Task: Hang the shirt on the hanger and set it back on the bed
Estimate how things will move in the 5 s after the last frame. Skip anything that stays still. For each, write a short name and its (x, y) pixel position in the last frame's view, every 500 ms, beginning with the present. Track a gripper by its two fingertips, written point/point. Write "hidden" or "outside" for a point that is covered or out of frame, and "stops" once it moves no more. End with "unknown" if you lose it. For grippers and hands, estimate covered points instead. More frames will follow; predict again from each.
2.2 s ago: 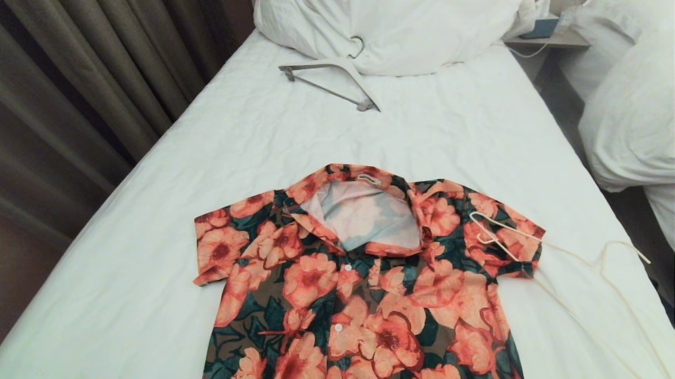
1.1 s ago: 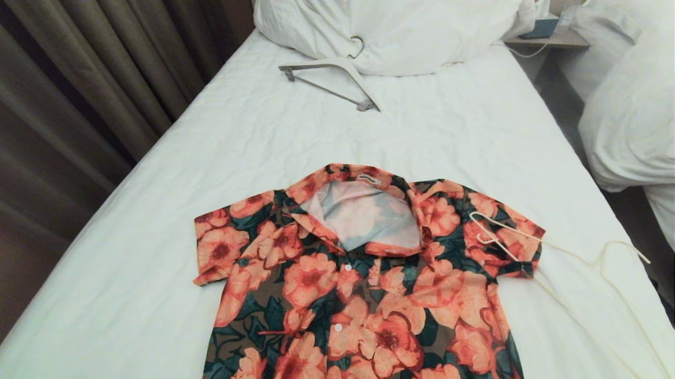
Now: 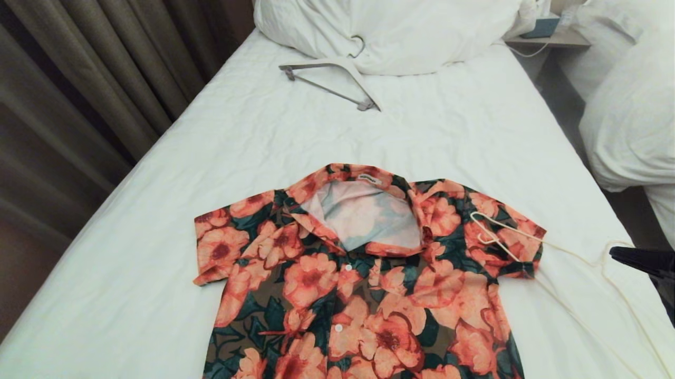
thin cream wire hanger: (585, 291) (585, 291) (585, 291) (585, 291) (585, 291) (585, 291) (585, 290) (584, 287) (592, 280) (606, 269) (602, 252)
robot's right gripper: (605, 250)/(605, 250) (628, 287)/(629, 288) (654, 318)/(656, 320) (647, 309)/(665, 331) (644, 309)/(650, 332) (630, 294)/(624, 315) (604, 289)/(591, 308) (591, 292)/(584, 303) (594, 291)/(594, 292) (612, 284)/(612, 284) (620, 281)/(619, 279)

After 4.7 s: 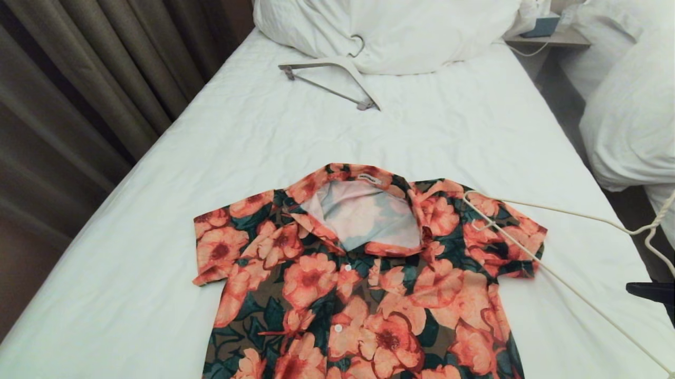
thin cream wire hanger: (610, 264) (594, 241) (571, 214) (563, 208) (555, 202) (549, 198) (548, 187) (546, 184) (543, 185) (540, 185) (537, 186)
robot's left gripper: outside outside outside outside (171, 303)/(172, 303) (278, 219)/(279, 219) (286, 223)/(300, 218) (281, 225)/(307, 214) (288, 211)/(318, 197) (304, 205)/(336, 191) (311, 204)/(328, 197)
robot's right gripper: (621, 286)/(620, 285) (610, 265)/(609, 263) (588, 236)/(586, 233) (588, 229)/(586, 226) (582, 228)/(581, 224) (570, 224)/(569, 220) (565, 210)/(564, 208) (563, 209)/(561, 207) (559, 211)/(558, 208) stops

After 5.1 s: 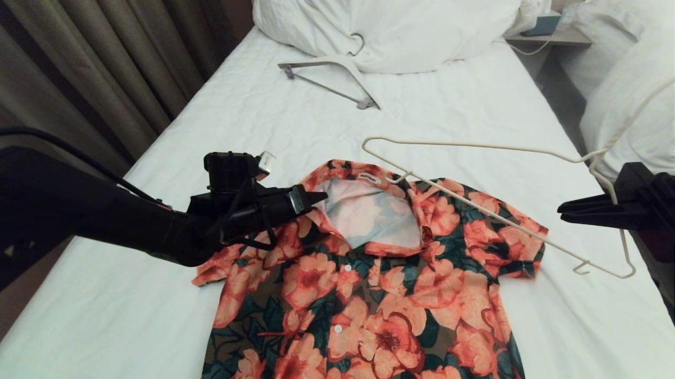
floral short-sleeved shirt: (367, 280) (367, 279) (366, 277) (367, 272) (373, 272) (388, 275) (397, 278) (406, 282) (407, 281) (399, 282) (388, 290)
thin cream wire hanger: (537, 186) (533, 188) (524, 196) (504, 205) (475, 214) (475, 215) (479, 219) hidden (489, 210) (478, 211) (460, 222)
robot's left gripper: (312, 203)/(326, 197) (311, 188)/(312, 188) (294, 181)/(295, 180) (315, 156)/(316, 155) (342, 152)/(343, 152) (425, 162)/(427, 161) (525, 190)/(528, 190) (533, 251)/(559, 254) (471, 288)/(538, 313) (369, 319)/(423, 353) (221, 245)/(222, 246)
robot's right gripper: (554, 211)/(553, 208) (549, 212)/(547, 209) (541, 223)/(540, 220) (514, 232)/(513, 230) (483, 240)/(482, 238) (488, 241)/(487, 239) (489, 241)/(488, 239) (494, 241)/(493, 239) (498, 237)/(497, 235) (497, 238)/(495, 235) (478, 262)/(475, 258)

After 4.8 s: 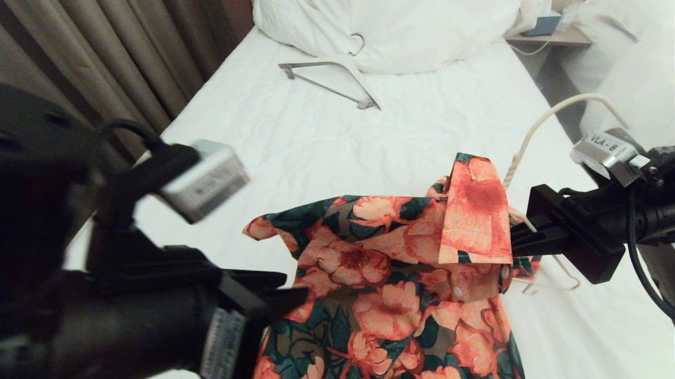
floral short-sleeved shirt: (390, 286) (386, 295) (382, 303) (378, 311) (382, 311) (386, 311) stops
thin cream wire hanger: (464, 216) (454, 230) (444, 245) (435, 258) (440, 260) (445, 261) (449, 257) (453, 253) (452, 254) (443, 246) (432, 234)
robot's left gripper: (283, 281)/(300, 292) (180, 213)/(181, 214) (222, 214)/(261, 251) (289, 230)/(348, 299) (343, 228)/(414, 302) (364, 226)/(441, 302) (369, 230)/(448, 304) (386, 249)/(429, 289) (409, 257)/(417, 264) (407, 257)/(412, 261) (411, 246)/(415, 250)
robot's right gripper: (484, 250)/(482, 247) (465, 283)/(463, 279) (457, 295)/(455, 291) (457, 296)/(454, 292) (457, 301)/(455, 297) (462, 303)/(460, 299) (467, 302)/(464, 298) (470, 296)/(467, 292) (475, 286)/(472, 281) (489, 289)/(476, 269) (551, 299)/(504, 235)

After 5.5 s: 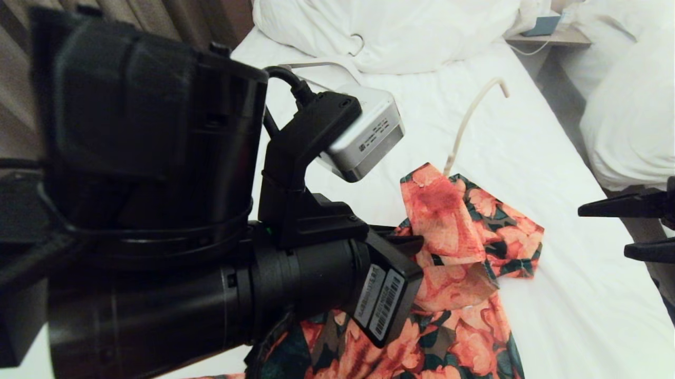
floral short-sleeved shirt: (388, 307) (382, 298) (377, 288) (371, 279) (366, 276) (360, 273) (360, 265) (369, 260) (392, 266) (405, 276) (412, 275)
thin cream wire hanger: (422, 223) (407, 206) (393, 189) (379, 173) (375, 167) (371, 160) (372, 145) (383, 139) (407, 157) (422, 175) (427, 176)
robot's left gripper: (412, 237)/(416, 240) (399, 203)/(404, 205) (382, 178)/(387, 179) (383, 172)/(388, 173) (372, 158)/(377, 159) (371, 158)/(376, 158) (371, 159)/(376, 160) (391, 131)/(397, 131) (417, 167)/(423, 167) (433, 194)/(439, 195) (433, 198)/(439, 199)
robot's right gripper: (622, 249)/(572, 208) (628, 212)/(614, 209) (577, 199)/(577, 200) (520, 230)/(521, 230) (475, 226)/(493, 223) (428, 222)/(455, 216) (425, 227)/(442, 223) (443, 199)/(444, 199) (462, 185)/(463, 185) (473, 175)/(474, 175) (486, 159)/(487, 159)

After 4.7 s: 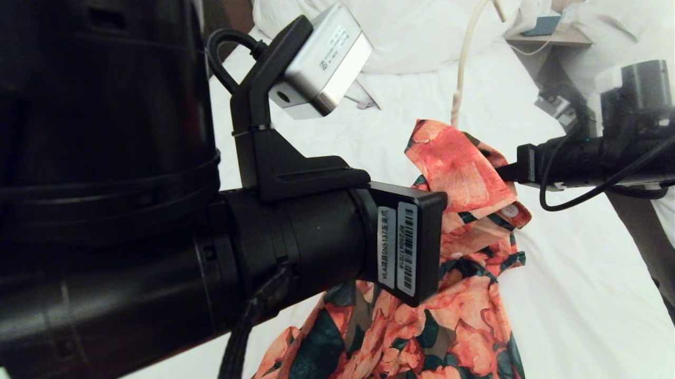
floral short-sleeved shirt: (409, 279) (414, 272) (424, 250) (431, 226) (429, 212) (424, 211) (415, 212) (413, 214) (417, 225) (421, 238) (424, 246)
thin cream wire hanger: (427, 181) (428, 172) (433, 140) (426, 107) (413, 79) (411, 74) (409, 74) (413, 79) (427, 95) (444, 113) (454, 124)
robot's left gripper: (434, 197)/(440, 199) (436, 187)/(442, 188) (452, 143)/(457, 143) (429, 92)/(434, 91) (407, 67)/(411, 66) (409, 69)/(413, 68) (409, 67)/(413, 66) (413, 74)/(417, 73) (431, 93)/(435, 93) (445, 116)/(449, 116) (453, 130)/(457, 130)
robot's right gripper: (477, 174)/(478, 174) (485, 147)/(486, 147) (474, 105)/(475, 106) (491, 65)/(492, 66) (498, 63)/(499, 64) (485, 73)/(487, 77) (479, 59)/(491, 80) outside outside outside (443, 10)/(476, 17)

